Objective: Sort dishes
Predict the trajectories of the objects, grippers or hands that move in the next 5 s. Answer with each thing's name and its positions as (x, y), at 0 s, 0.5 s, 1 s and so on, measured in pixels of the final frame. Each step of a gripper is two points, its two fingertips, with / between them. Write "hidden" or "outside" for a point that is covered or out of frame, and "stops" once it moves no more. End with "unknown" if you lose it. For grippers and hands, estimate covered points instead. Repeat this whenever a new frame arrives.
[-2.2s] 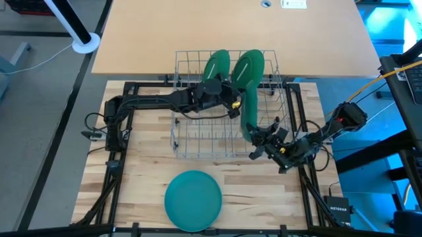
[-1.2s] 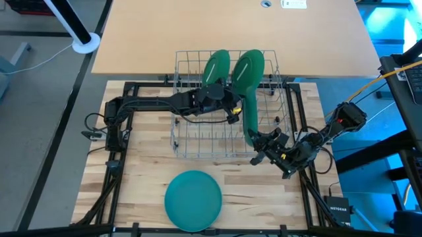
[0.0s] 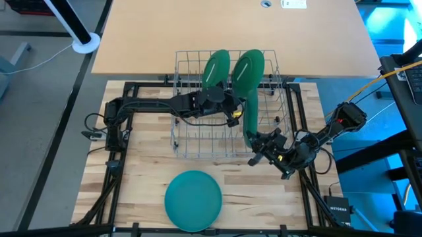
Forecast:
robot's left gripper: (246, 101)/(246, 101) (246, 105)/(246, 105) (248, 117)/(248, 117) (247, 119)/(247, 119) (246, 122)/(246, 122) (244, 119)/(244, 119) (244, 120)/(244, 120) (244, 122)/(244, 122) (244, 122)/(244, 122) (245, 124)/(245, 124) (249, 121)/(249, 127)

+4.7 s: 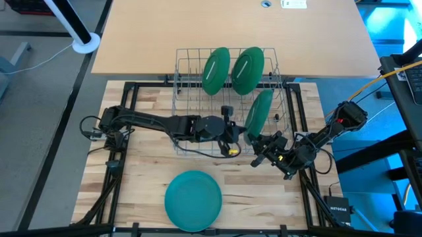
robot's left gripper: (246, 128)/(246, 129) (246, 122)/(247, 130) (243, 143)/(245, 150) (245, 147)/(248, 153) stops
robot's right gripper: (248, 135)/(250, 132) (248, 135)/(250, 133) (248, 135)/(250, 133) (247, 136)/(250, 133) (248, 135)/(248, 134) (247, 137)/(248, 137) (261, 133)/(261, 133) (259, 134)/(259, 134) (256, 134)/(256, 134) stops

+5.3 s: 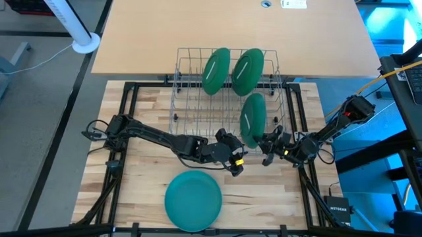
robot's left gripper: (245, 145)/(248, 152) (245, 145)/(248, 152) (245, 145)/(247, 152) (243, 139)/(246, 146) (239, 140)/(242, 147) (234, 140)/(237, 147) (198, 165)/(201, 171) (170, 177)/(175, 181) (170, 183)/(175, 186) (168, 181)/(173, 184) (168, 185)/(171, 186)
robot's right gripper: (253, 137)/(255, 133) (252, 139)/(254, 135) (250, 141)/(252, 137) (250, 142)/(252, 137) (261, 142)/(262, 137) (270, 147)/(271, 141) (279, 164)/(277, 158) (291, 183)/(287, 176) (292, 184)/(288, 178) stops

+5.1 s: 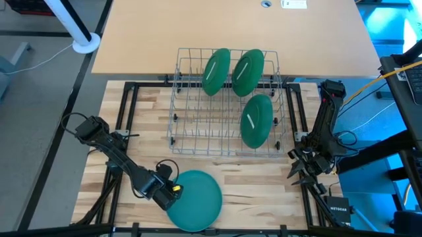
teal plate: (194, 201) (197, 199) (201, 197) (210, 199) (214, 175) (219, 150) (230, 139) (241, 159) (250, 155) (245, 120) (235, 91)
robot's left gripper: (170, 186)/(170, 186) (171, 187)/(171, 187) (175, 183)/(175, 183) (185, 181)/(185, 181) (192, 161)/(192, 161) (186, 134)/(186, 134) (199, 123)/(199, 123) (201, 140)/(201, 140) (220, 142)/(220, 142) (211, 101)/(211, 101) (205, 74)/(205, 74)

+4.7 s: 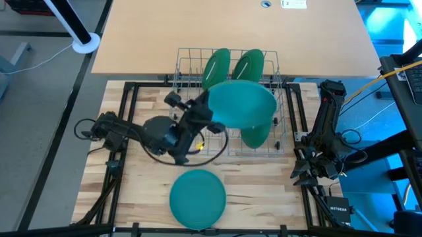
teal plate: (241, 104) (231, 82) (231, 88) (233, 98) (234, 101) (235, 101) (236, 101) (236, 102) (231, 99) (229, 105) (234, 111)
robot's left gripper: (207, 89)/(207, 89) (204, 70)/(204, 70) (204, 73)/(204, 73) (207, 84)/(207, 84) (207, 86)/(207, 86) (207, 86)/(207, 86) (207, 87)/(207, 87) (208, 88)/(208, 88) (210, 95)/(210, 95) (212, 107)/(212, 107) (205, 131)/(207, 133)
robot's right gripper: (294, 186)/(292, 179) (285, 171)/(283, 164) (287, 138)/(288, 131) (291, 105)/(296, 98) (294, 88)/(300, 82) (283, 104)/(286, 97) (264, 99)/(266, 92) (259, 91)/(262, 84) (245, 91)/(246, 84) (241, 87)/(242, 85) (237, 101)/(237, 101)

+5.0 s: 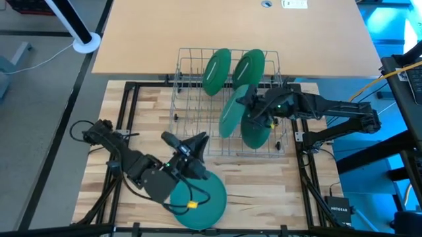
teal plate: (234, 111) (234, 112) (233, 119) (233, 122) (234, 122) (235, 122) (235, 122) stops
robot's left gripper: (205, 131)/(207, 133) (204, 137)/(206, 140) (204, 137)/(206, 140) (204, 137)/(206, 140) (204, 137)/(206, 140) (209, 130)/(211, 134) (208, 126)/(210, 130) (211, 124)/(214, 127) (211, 123)/(213, 126) (207, 145)/(209, 149) (175, 169)/(176, 172)
robot's right gripper: (237, 101)/(237, 101) (235, 104)/(235, 104) (240, 111)/(238, 109) (240, 110)/(238, 108) (240, 108)/(238, 106) (240, 108)/(238, 106) (243, 109)/(241, 107) (244, 109)/(241, 108) (252, 106)/(249, 104) (256, 100)/(253, 99) (257, 119)/(256, 117)

